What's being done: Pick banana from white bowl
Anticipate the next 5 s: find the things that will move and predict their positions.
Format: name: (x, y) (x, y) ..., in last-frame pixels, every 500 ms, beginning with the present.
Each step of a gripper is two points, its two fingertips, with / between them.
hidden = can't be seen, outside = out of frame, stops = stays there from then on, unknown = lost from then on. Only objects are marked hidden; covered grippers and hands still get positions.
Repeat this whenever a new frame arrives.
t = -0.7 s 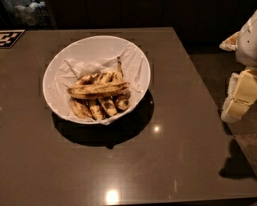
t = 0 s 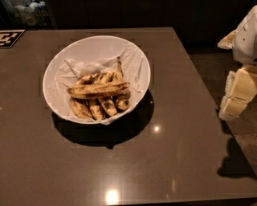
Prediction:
robot gripper: (224, 118)/(219, 45) (216, 115)/(208, 42) (207, 112)/(197, 39) (198, 109)/(185, 36) (187, 106)/(170, 30) (177, 102)/(155, 25) (160, 97)/(137, 21) (144, 94)/(120, 22) (131, 92)/(105, 27) (121, 93)/(96, 38) (115, 97)/(95, 59)

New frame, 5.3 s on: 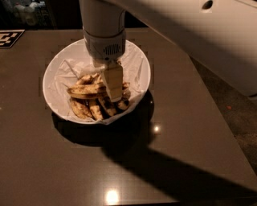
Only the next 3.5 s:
brown-spotted banana: (98, 90) (98, 90) (98, 91) (97, 90) (98, 91) (103, 87) (109, 87) (113, 89)
robot gripper: (115, 101)/(97, 66) (117, 104)/(100, 75) (116, 103)/(104, 81) (114, 96)/(108, 83) (114, 97)/(108, 83) (118, 95)/(110, 78) (126, 98)/(117, 75) (132, 102)/(122, 75)

